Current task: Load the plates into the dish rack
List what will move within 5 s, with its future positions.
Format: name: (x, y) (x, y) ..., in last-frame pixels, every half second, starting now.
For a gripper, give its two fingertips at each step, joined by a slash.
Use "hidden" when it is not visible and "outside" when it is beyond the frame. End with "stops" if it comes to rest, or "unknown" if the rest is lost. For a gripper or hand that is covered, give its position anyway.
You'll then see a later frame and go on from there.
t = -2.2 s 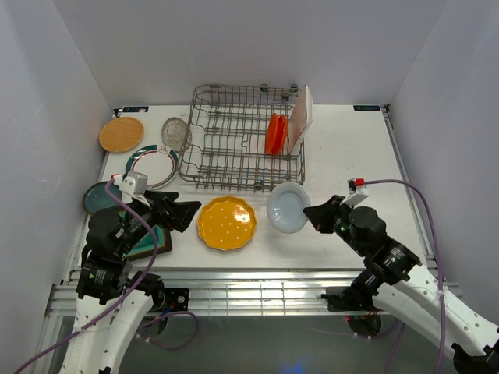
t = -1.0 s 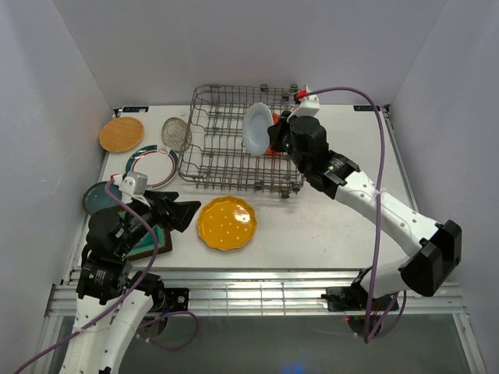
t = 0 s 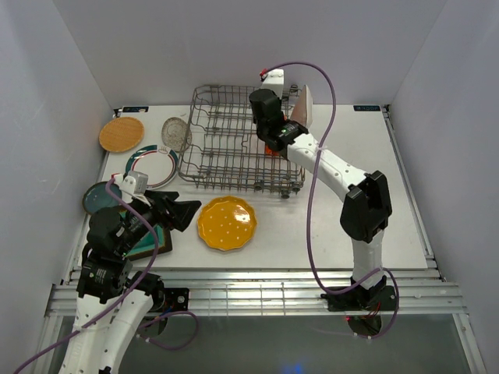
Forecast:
robot's right gripper: (265, 107)/(266, 107) (266, 114)/(267, 114) (263, 117)/(264, 117) (264, 119)/(264, 119) (264, 123)/(264, 123) (263, 126)/(263, 126) (262, 126)/(265, 127) (261, 125)/(265, 125) (261, 124)/(266, 124) (259, 118)/(272, 119) (249, 114)/(274, 116)

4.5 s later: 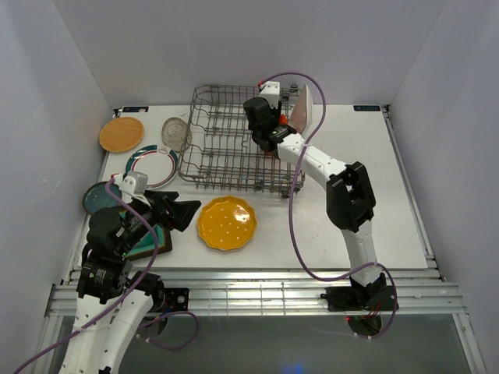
robot's right gripper: (259, 118)/(272, 119) (249, 114)/(274, 116) (244, 115)/(269, 116) (232, 116)/(257, 114) (241, 159)/(266, 156) (259, 190)/(283, 187) (254, 200)/(276, 197) (246, 212)/(267, 209) (246, 214)/(262, 211) (245, 216)/(258, 214) (244, 216)/(256, 215)

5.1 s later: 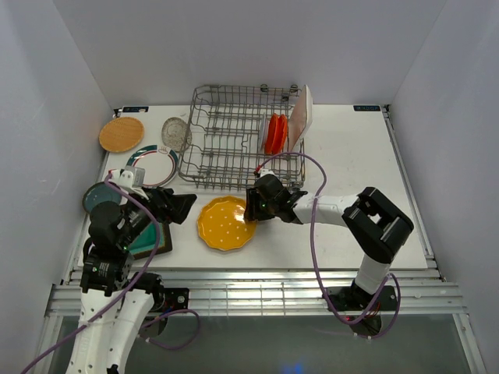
yellow polka-dot plate: (227, 223) (225, 224) (225, 227) (232, 223) (240, 218) (248, 214) (245, 194) (235, 167) (235, 147) (244, 132) (252, 114)
robot's right gripper: (244, 215)/(255, 214) (246, 214)/(250, 214) (248, 215)/(248, 215) (256, 212)/(257, 212) (266, 205)/(267, 205) (272, 197)/(273, 197) (272, 178)/(273, 178) (257, 146)/(258, 146) (260, 135)/(261, 135) (260, 114)/(261, 114) (262, 100)/(263, 100)

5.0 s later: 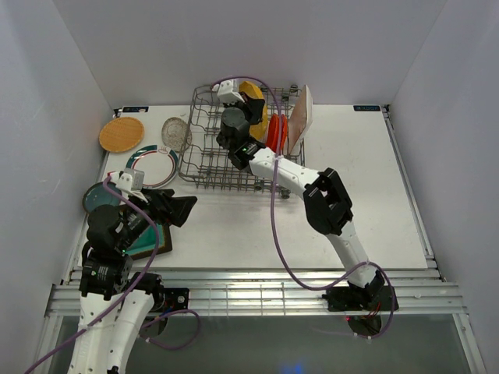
yellow polka-dot plate: (253, 112) (258, 111) (257, 121) (257, 124) (257, 125) (257, 126) (257, 126) (257, 126) (257, 127) (260, 123) (264, 117)
robot's right gripper: (262, 99)/(263, 99) (266, 98)/(266, 98) (264, 107)/(264, 107) (265, 109)/(265, 109) (265, 110)/(266, 110) (265, 108)/(265, 108) (263, 111)/(264, 111) (264, 111)/(264, 110) (263, 111)/(264, 111) (266, 111)/(266, 111) (276, 98)/(276, 98)

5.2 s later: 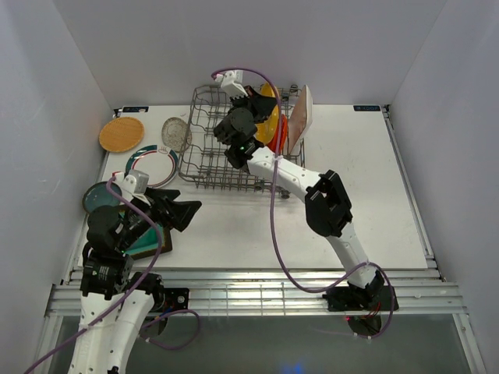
yellow polka-dot plate: (266, 115) (264, 122) (256, 126) (254, 133) (256, 137) (257, 137) (258, 135) (258, 134) (256, 136) (254, 136) (257, 131)
robot's left gripper: (180, 190)/(200, 200) (186, 189)/(204, 202) (182, 179)/(201, 194) (180, 169)/(200, 185) (178, 157)/(200, 169) (197, 158)/(219, 171) (234, 173)/(260, 189) (245, 183)/(271, 201) (251, 165)/(279, 183) (258, 150)/(282, 167) (268, 142)/(290, 157)
robot's right gripper: (276, 99)/(276, 99) (274, 106)/(274, 106) (277, 105)/(277, 104) (275, 114)/(275, 114) (277, 114)/(278, 114) (278, 113)/(278, 113) (280, 113)/(280, 113) (281, 109)/(282, 108) (275, 111)/(276, 111) (275, 112)/(275, 111) (280, 106)/(281, 106)

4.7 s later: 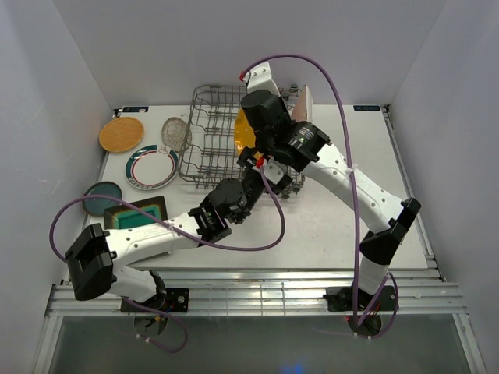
yellow polka-dot plate: (256, 132) (257, 129) (247, 139) (249, 139) (248, 140) (249, 142) (253, 146) (246, 160) (235, 167) (235, 151) (237, 136)
robot's left gripper: (262, 144)/(286, 162) (273, 141)/(290, 153) (246, 151)/(266, 163) (248, 150)/(268, 163) (255, 156)/(273, 170) (260, 160)/(267, 165) (259, 161)/(266, 166) (253, 172)/(258, 175) (249, 166)/(254, 169) (246, 145)/(251, 147) (246, 126)/(250, 127)
robot's right gripper: (278, 109)/(278, 108) (281, 104)/(282, 104) (270, 112)/(270, 112) (270, 110)/(271, 110) (268, 113)/(269, 113) (266, 114)/(266, 114) (264, 113)/(267, 112) (257, 105)/(272, 101) (260, 104)/(282, 99) (278, 108)/(315, 102) (291, 104)/(327, 101)

